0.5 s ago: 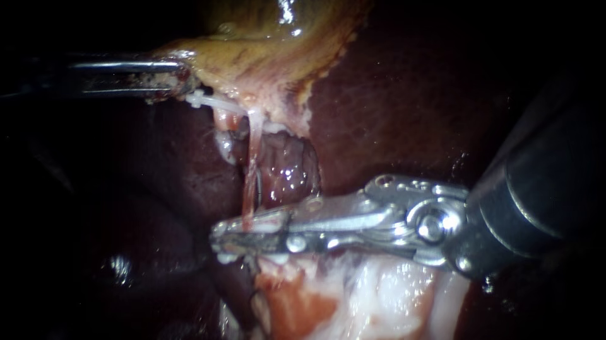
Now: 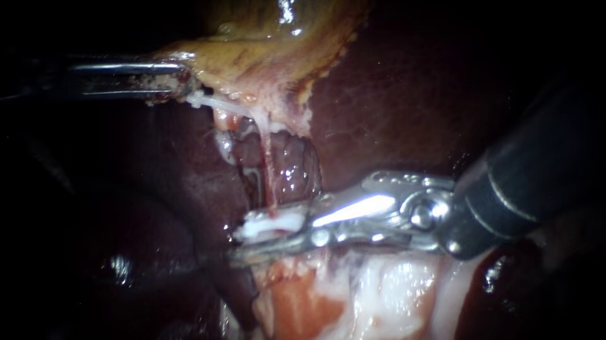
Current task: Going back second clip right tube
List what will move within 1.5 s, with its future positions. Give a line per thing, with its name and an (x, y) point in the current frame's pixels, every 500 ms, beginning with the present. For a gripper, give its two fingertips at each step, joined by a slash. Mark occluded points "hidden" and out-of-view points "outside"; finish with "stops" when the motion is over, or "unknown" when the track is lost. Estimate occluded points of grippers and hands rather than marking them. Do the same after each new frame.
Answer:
white surgical clip: (271, 224) (279, 219) (279, 221) (291, 226)
yellow gallbladder with tubes: (270, 56) (270, 56) (273, 57) (288, 64)
left gripper: (191, 71)/(187, 92) (189, 72)/(187, 92) (198, 79)/(195, 99) (234, 110)/(231, 127)
right gripper: (246, 218)/(231, 257) (304, 178)/(289, 231) (376, 163)/(366, 229) (382, 166)/(376, 232)

